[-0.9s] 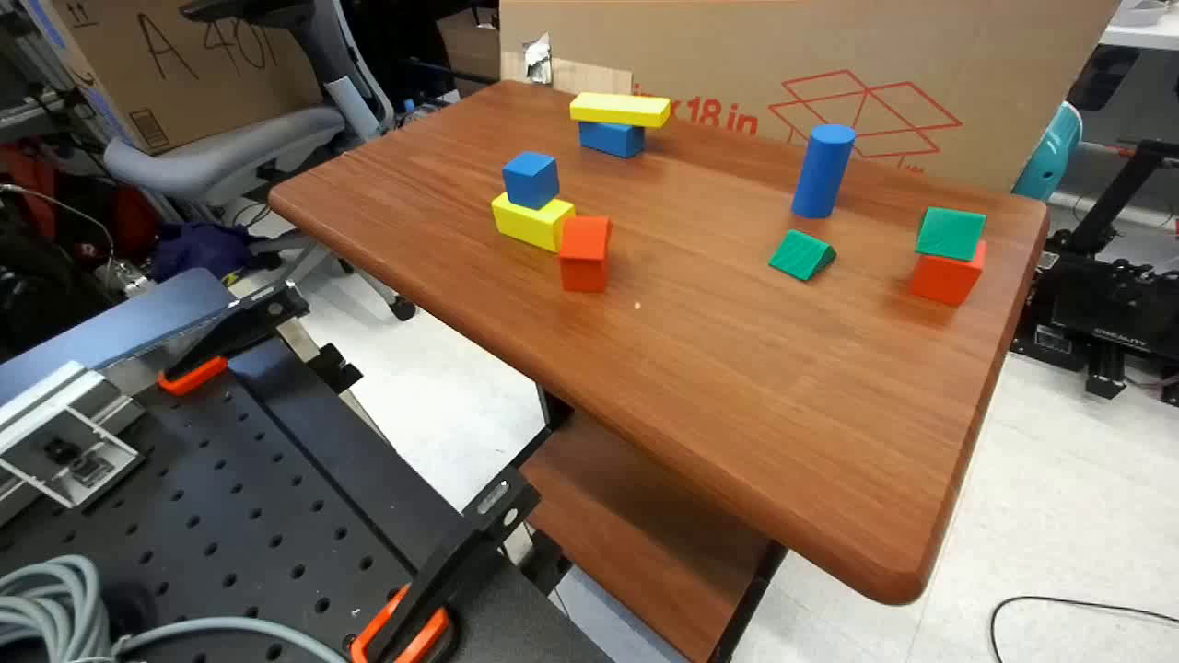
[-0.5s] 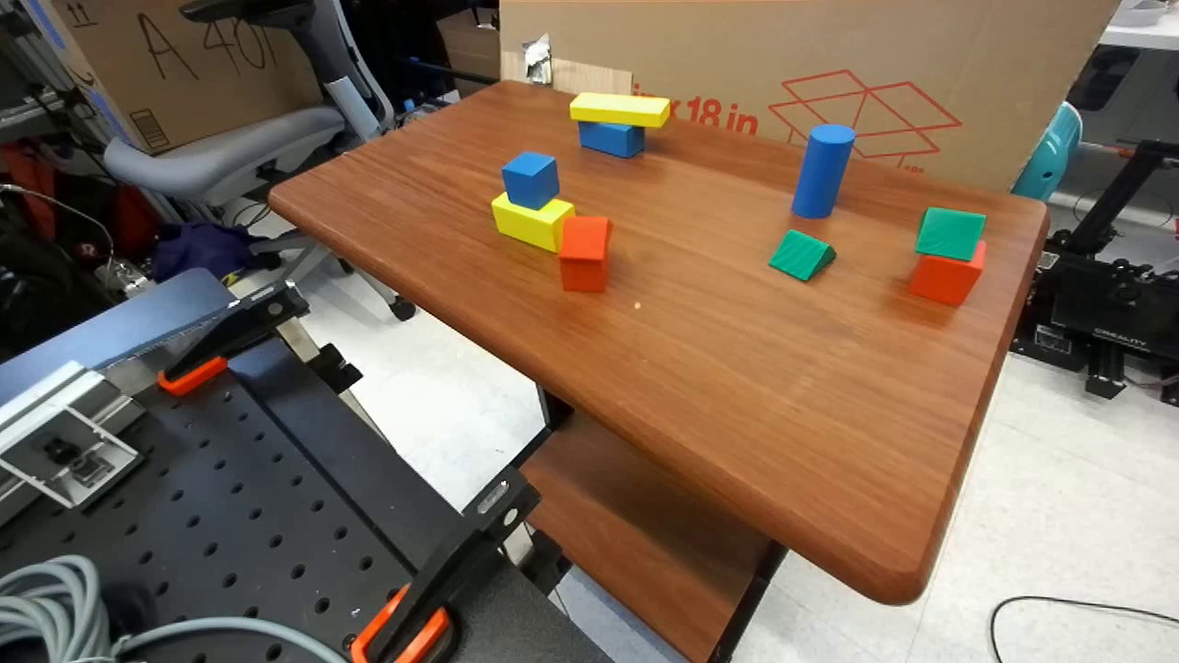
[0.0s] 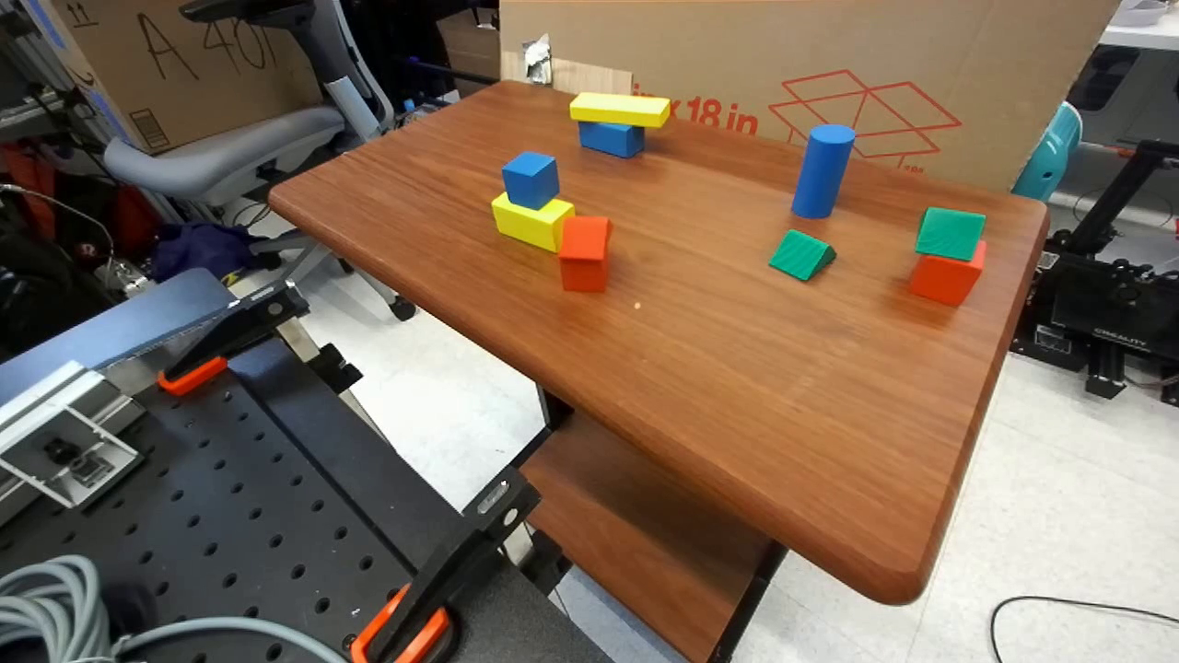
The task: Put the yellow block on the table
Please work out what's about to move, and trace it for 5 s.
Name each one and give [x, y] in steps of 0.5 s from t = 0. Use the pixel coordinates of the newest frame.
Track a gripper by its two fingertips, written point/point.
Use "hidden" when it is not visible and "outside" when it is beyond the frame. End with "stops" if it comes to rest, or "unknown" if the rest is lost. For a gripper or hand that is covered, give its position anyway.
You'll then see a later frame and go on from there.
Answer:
gripper: outside outside outside outside outside outside outside [595, 57]/outside [609, 80]/[624, 23] [612, 125]/[633, 73] [611, 133]/[630, 95]

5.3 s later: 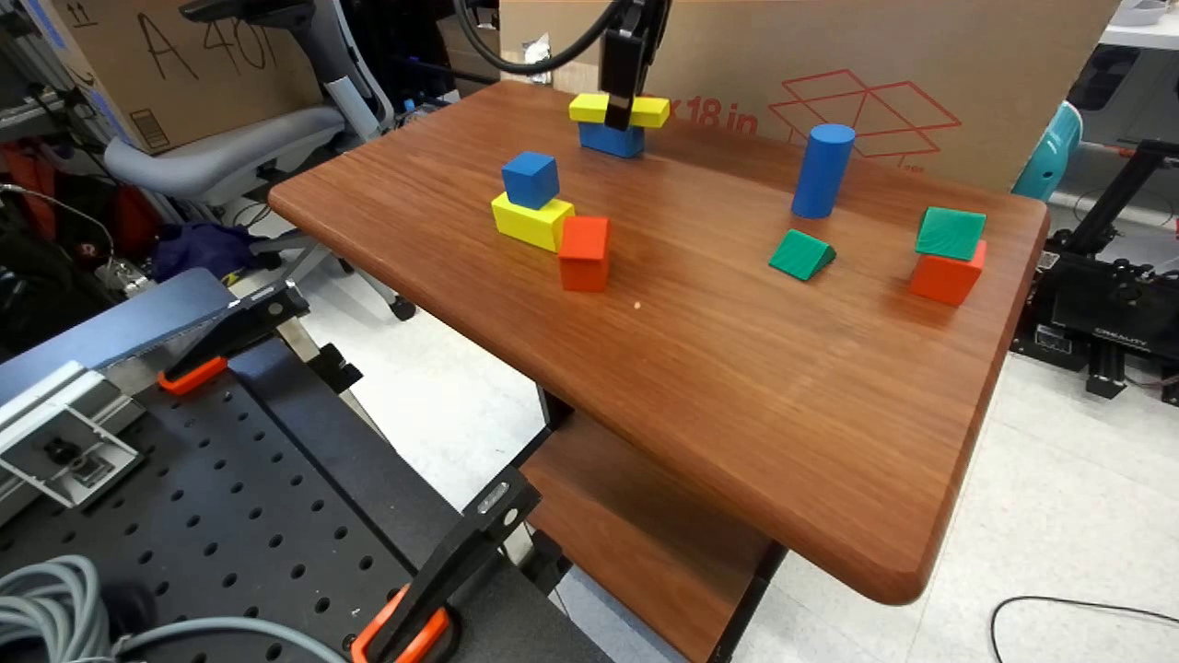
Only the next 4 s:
long yellow block: [619, 111] [625, 93] [631, 75] [654, 99] [687, 149] [710, 180] [726, 202] stops
gripper: [615, 127]/[627, 104] [614, 122]/[623, 105] [618, 89]/[624, 70] [657, 118]/[660, 97] [689, 169]/[689, 146] [711, 199]/[709, 177] [731, 222]/[727, 200] [709, 198]/[694, 151] [656, 39]/outside

